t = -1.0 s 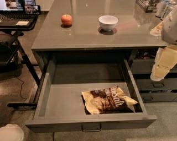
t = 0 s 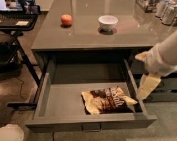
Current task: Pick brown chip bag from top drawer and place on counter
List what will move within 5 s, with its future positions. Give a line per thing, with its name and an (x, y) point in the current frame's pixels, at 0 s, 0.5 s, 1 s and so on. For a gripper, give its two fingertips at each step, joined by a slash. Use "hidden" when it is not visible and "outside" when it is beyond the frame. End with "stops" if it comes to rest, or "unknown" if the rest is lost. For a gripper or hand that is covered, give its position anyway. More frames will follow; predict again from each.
brown chip bag: (107, 101) (107, 101) (107, 101) (107, 101) (108, 101) (108, 101) (108, 101) (109, 100) (110, 94) (108, 82) (107, 70)
robot gripper: (135, 57)/(139, 99) (124, 63)/(127, 101) (112, 69)/(115, 103) (108, 74)/(112, 106) (107, 79)/(113, 110) (107, 85)/(113, 112) (107, 91)/(110, 111) (109, 94)/(109, 106) (110, 90)/(109, 98) (110, 77)/(108, 86) (109, 66)/(107, 75)

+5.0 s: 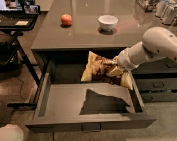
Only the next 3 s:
brown chip bag: (107, 70) (105, 59) (100, 48) (94, 37) (91, 33) (89, 31) (87, 29)
robot gripper: (109, 66)/(107, 75) (107, 54)/(104, 63) (102, 43)/(99, 52) (97, 33)/(94, 41) (93, 29)/(90, 36) (91, 26)/(88, 34) (88, 24)/(85, 31)

